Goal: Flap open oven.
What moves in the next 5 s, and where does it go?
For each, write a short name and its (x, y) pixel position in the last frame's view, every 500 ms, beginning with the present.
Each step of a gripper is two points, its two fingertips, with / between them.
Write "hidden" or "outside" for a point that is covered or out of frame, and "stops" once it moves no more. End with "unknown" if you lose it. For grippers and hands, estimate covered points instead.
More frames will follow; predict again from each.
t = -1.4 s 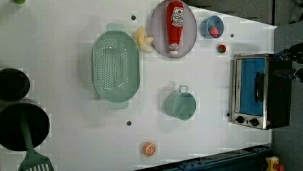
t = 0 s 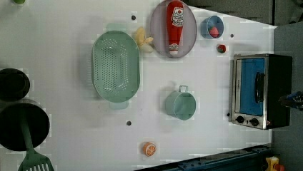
blue oven door with black handle: (252, 87) (252, 87) (252, 87) (252, 87) (252, 87) (251, 87) (250, 87) (244, 87) (232, 86) (227, 86) (227, 86)
robot gripper: (279, 102)/(279, 99) (284, 97)/(284, 95) (283, 95)/(283, 93) (269, 93)/(269, 90) (265, 92)/(265, 89) (261, 91)/(261, 88) (257, 90)/(257, 87) (245, 89)/(245, 86) (226, 89)/(226, 87) (219, 88)/(219, 86) (217, 80)/(217, 77)

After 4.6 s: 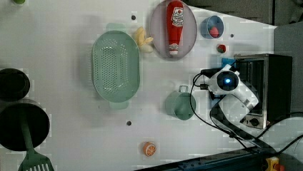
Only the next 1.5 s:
robot gripper: (218, 88)/(218, 86) (219, 79)/(219, 76) (255, 79)/(255, 76) (280, 82)/(280, 79)

